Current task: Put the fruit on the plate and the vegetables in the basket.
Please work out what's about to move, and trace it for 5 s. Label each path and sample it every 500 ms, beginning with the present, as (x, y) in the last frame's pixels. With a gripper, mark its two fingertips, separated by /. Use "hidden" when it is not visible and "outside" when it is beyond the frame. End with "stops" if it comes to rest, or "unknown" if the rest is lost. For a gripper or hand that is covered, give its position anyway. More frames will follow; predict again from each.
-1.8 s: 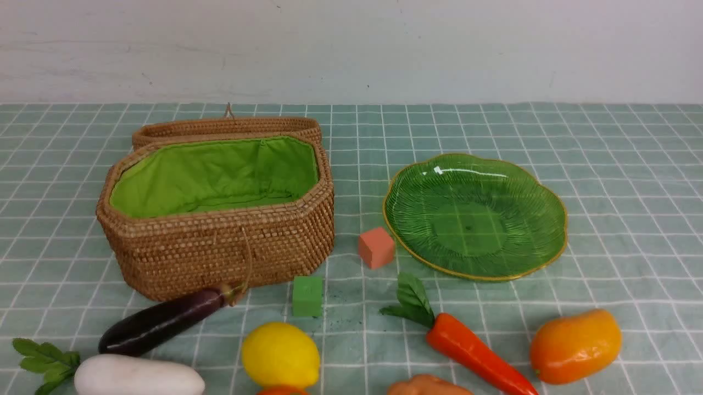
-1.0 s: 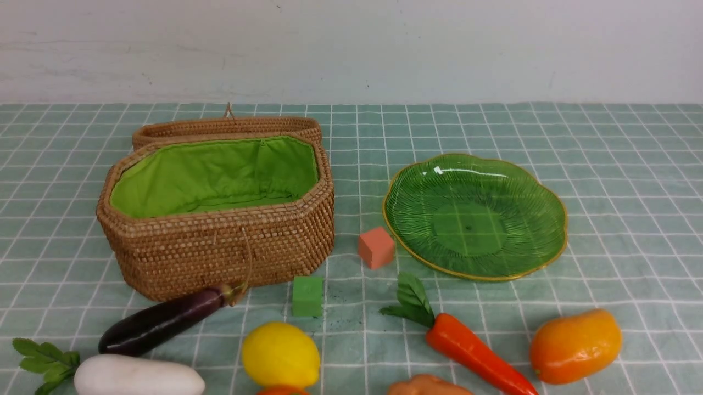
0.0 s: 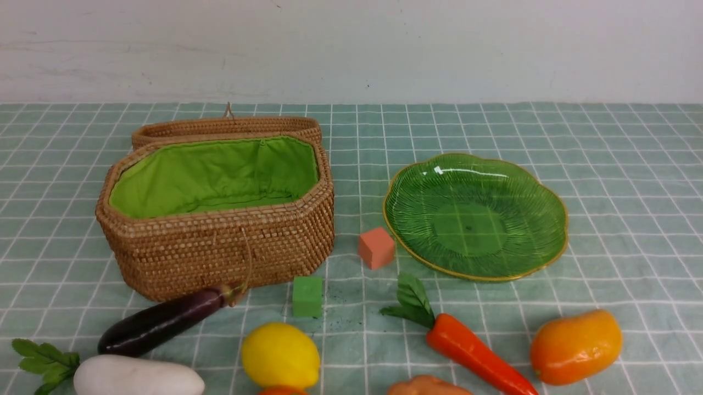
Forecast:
white radish with green leaves: (125, 376) (125, 376) (125, 376) (125, 376) (118, 382) (116, 368) (146, 267) (205, 134) (232, 191) hidden hidden
robot's left gripper: outside outside (19, 353)/(49, 330) (53, 385)/(104, 335) outside/(139, 361) outside/(129, 376) (115, 249)/(149, 200) (195, 153)/(214, 112) (199, 165)/(229, 118) (113, 165)/(148, 175) (68, 292)/(109, 317)

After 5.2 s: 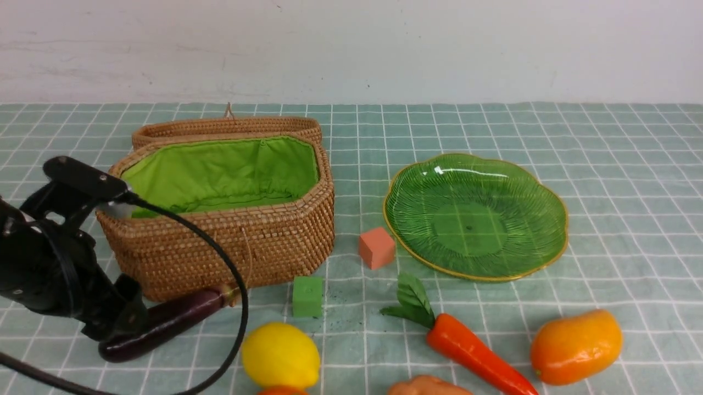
purple eggplant: (166, 324) (163, 335) (157, 321) (157, 178) (178, 141) (198, 198) stops
robot's left gripper: (90, 295)/(141, 322) (124, 325)/(158, 345) (110, 341)/(135, 365) (87, 123)/(123, 152) (144, 170)/(172, 192) (145, 169)/(180, 198) (157, 160)/(199, 183) (221, 174)/(258, 174) (206, 268)/(244, 262) (206, 266)/(247, 253) (244, 272)/(289, 278)

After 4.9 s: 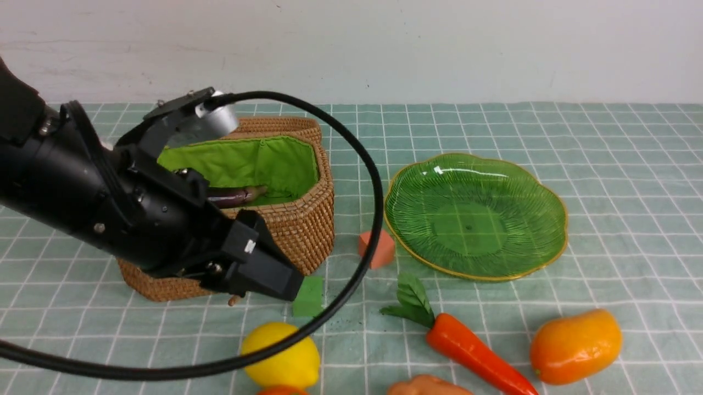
orange-red persimmon: (283, 393) (283, 393) (283, 393) (283, 393) (286, 393) (290, 393) (295, 393) (304, 393) (313, 390) (321, 386) (357, 353)
yellow lemon: (281, 357) (281, 357) (282, 357) (283, 357) (284, 356) (284, 355) (286, 354) (288, 355) (287, 348) (285, 342) (283, 363)
robot's left gripper: (248, 280)/(291, 288) (195, 336)/(246, 343) outside/(253, 391) outside outside outside outside outside outside outside/(307, 389) (314, 380)/(340, 370)

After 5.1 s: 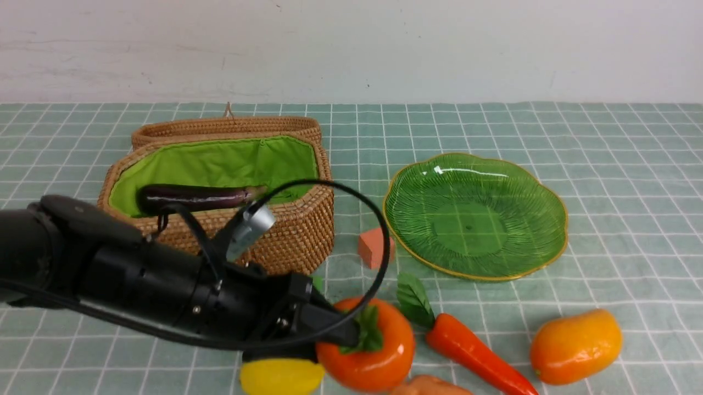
orange-red persimmon: (366, 345) (449, 190) (472, 167) (467, 202) (460, 209) stops
yellow lemon: (282, 369) (283, 353) (285, 355) (285, 356) (285, 356) (285, 356) (286, 356) (286, 356) (286, 356) (291, 347) (305, 325)
robot's left gripper: (327, 353)/(352, 341) (419, 171)/(450, 160) (439, 179)/(467, 167) (436, 210)/(464, 201) (436, 214)/(473, 204) (420, 194)/(464, 196) (366, 140)/(408, 148) (280, 239)/(318, 252) (250, 279)/(278, 309) (268, 321)/(294, 368) (268, 347)/(293, 389)

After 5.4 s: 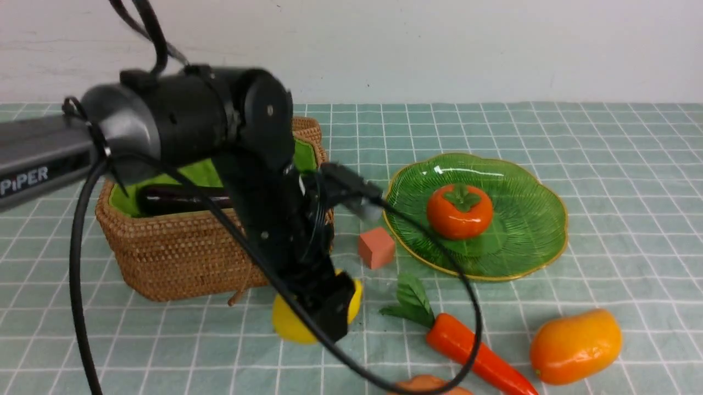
yellow lemon: (316, 308) (403, 248) (469, 229) (475, 245) stops
robot's left gripper: (300, 305)/(331, 342) (461, 174)/(500, 210) (456, 221)/(494, 249) (455, 227)/(500, 256) (447, 222)/(478, 244) (421, 205)/(429, 209) (335, 144)/(335, 144) (127, 256)/(127, 256) outside outside outside

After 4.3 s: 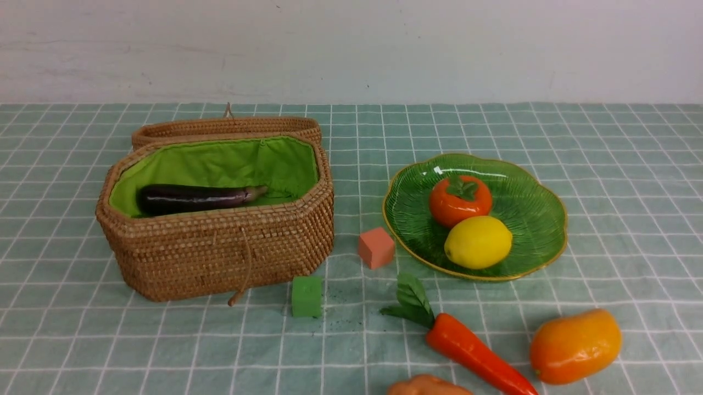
orange mango: (576, 347) (576, 347) (576, 347) (576, 347) (576, 347) (576, 347) (576, 347) (576, 347) (576, 347) (576, 346) (578, 294)
robot's right gripper: outside outside outside outside outside outside outside outside (653, 337)/(683, 349) (565, 309)/(625, 351) (555, 321)/(603, 355)

